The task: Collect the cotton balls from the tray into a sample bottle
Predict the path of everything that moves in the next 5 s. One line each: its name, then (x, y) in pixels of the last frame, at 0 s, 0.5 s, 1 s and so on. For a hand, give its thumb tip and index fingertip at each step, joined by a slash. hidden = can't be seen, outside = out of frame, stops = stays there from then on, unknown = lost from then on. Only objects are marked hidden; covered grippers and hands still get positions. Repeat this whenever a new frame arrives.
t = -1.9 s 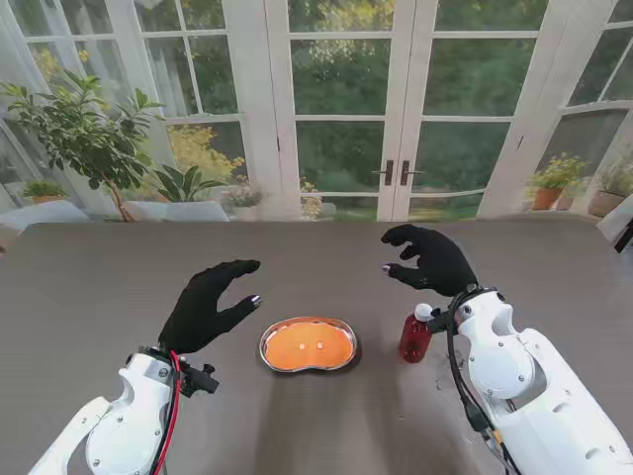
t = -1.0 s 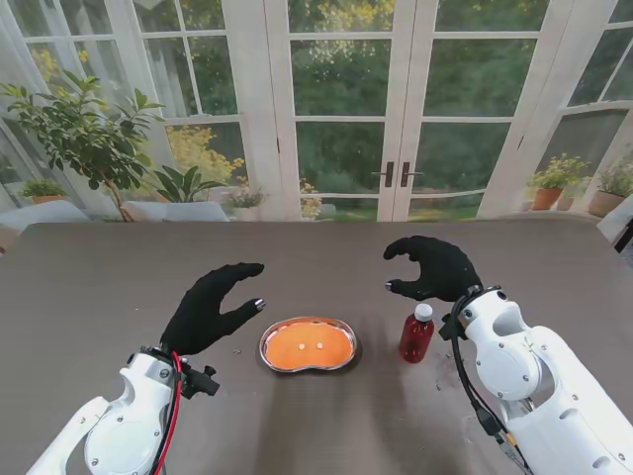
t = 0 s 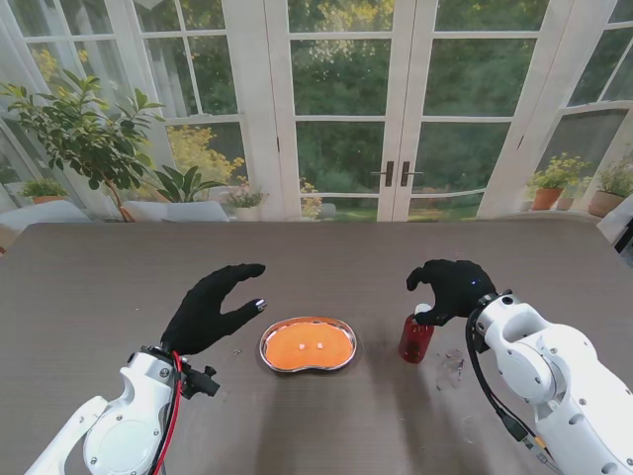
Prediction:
red translucent sample bottle: (415, 337) (415, 337) (415, 336) (416, 334) (415, 332) (405, 316) (372, 287) (333, 278) (314, 282) stops
white bottle cap: (423, 312) (423, 311) (424, 308) (422, 307) (420, 305) (414, 288) (389, 258) (352, 248) (333, 253) stops
left black-gloved robot hand: (263, 303)/(263, 268) (265, 305)/(265, 269) (267, 306)/(267, 271) (268, 307)/(269, 272) (271, 307)/(271, 273) (282, 312)/(280, 269) (305, 315)/(302, 263) (323, 305)/(318, 250) (331, 303)/(318, 249) (332, 295)/(317, 249) (332, 292)/(313, 251)
right black-gloved robot hand: (413, 319)/(410, 288) (415, 325)/(412, 298) (415, 322)/(414, 303) (414, 322)/(412, 305) (411, 320)/(410, 303) (403, 302)/(404, 286) (374, 272)/(377, 257) (337, 263)/(340, 248) (318, 268)/(321, 251) (315, 268)/(317, 251) (314, 265)/(316, 241)

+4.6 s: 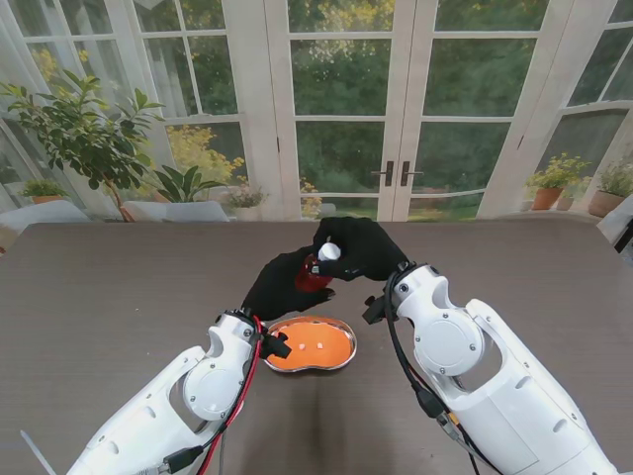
red translucent sample bottle: (311, 281) (310, 281) (309, 280) (307, 280) (299, 287) (296, 289) stops
white bottle cap: (329, 253) (330, 251) (331, 249) (331, 247) (325, 255) (323, 260) stops
left black-gloved robot hand: (332, 293)/(316, 249) (332, 292)/(312, 251) (332, 291)/(307, 253) (331, 290)/(302, 255) (322, 299)/(295, 260) (319, 302)/(293, 261) (318, 303)/(291, 262) stops
right black-gloved robot hand: (315, 268)/(316, 250) (314, 264)/(316, 239) (314, 260)/(315, 227) (314, 256)/(315, 216) (323, 258)/(324, 233) (324, 266)/(325, 249) (327, 271)/(320, 251) (327, 274)/(318, 246) (325, 273)/(324, 244) (322, 273)/(324, 255) (326, 278)/(314, 254)

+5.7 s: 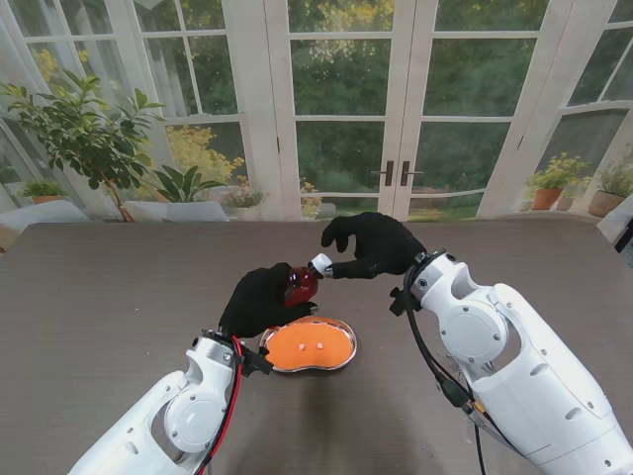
right black-gloved robot hand: (326, 271)/(324, 244) (318, 270)/(323, 255) (323, 275)/(318, 256) (329, 282)/(317, 252) (322, 277)/(323, 253) (318, 272)/(325, 257) (323, 279)/(318, 258) (325, 282)/(315, 259) (324, 277)/(319, 246) (313, 274)/(323, 258) (318, 279)/(320, 259)

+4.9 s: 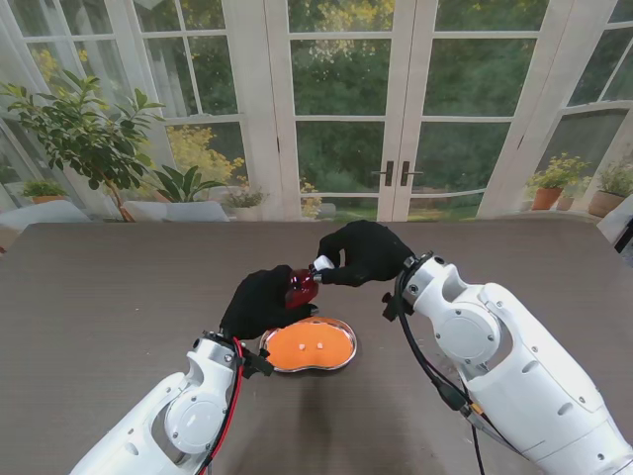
right black-gloved robot hand: (315, 277)/(320, 259) (324, 284)/(320, 258) (325, 283)/(322, 257) (326, 284)/(321, 258) (326, 285)/(320, 259) (328, 283)/(321, 259) (328, 282)/(323, 258) (326, 282)/(323, 258) (326, 284)/(319, 259) (328, 289)/(314, 263) (327, 291)/(312, 265)

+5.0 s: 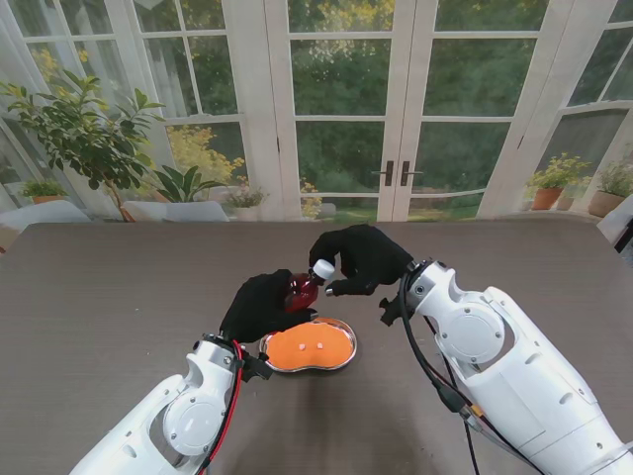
red translucent sample bottle: (294, 298) (295, 298) (295, 299) (295, 298) (288, 296) (279, 298) (273, 305) (272, 310) stops
white bottle cap: (323, 269) (324, 270) (325, 269) (330, 259) (355, 260) (377, 282) (390, 306) (392, 319) (389, 327) (388, 331) (388, 333)
left black-gloved robot hand: (315, 315)/(290, 272) (316, 315)/(291, 272) (316, 316)/(291, 273) (314, 316)/(289, 273) (308, 315)/(281, 272) (299, 316)/(272, 274) (293, 322)/(266, 279) (292, 327)/(266, 285) stops
right black-gloved robot hand: (327, 291)/(312, 265) (324, 285)/(313, 267) (321, 283)/(314, 267) (325, 273)/(322, 256) (348, 272)/(347, 255) (371, 293)/(369, 276) (386, 316)/(381, 298) (389, 328)/(382, 311) (388, 336)/(380, 318) (389, 338)/(379, 318) (380, 338)/(370, 317)

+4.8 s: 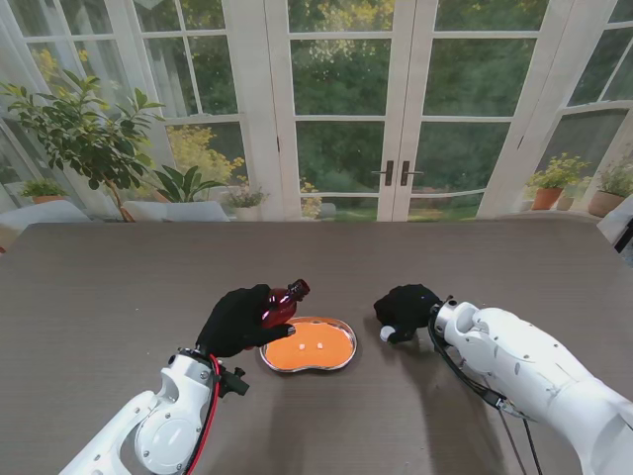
right black-gloved robot hand: (390, 339)/(379, 318) (362, 335)/(352, 315) (334, 330)/(326, 313) (312, 329)/(306, 314) (307, 339)/(301, 326) (303, 347)/(297, 333) (303, 350)/(297, 337) stops

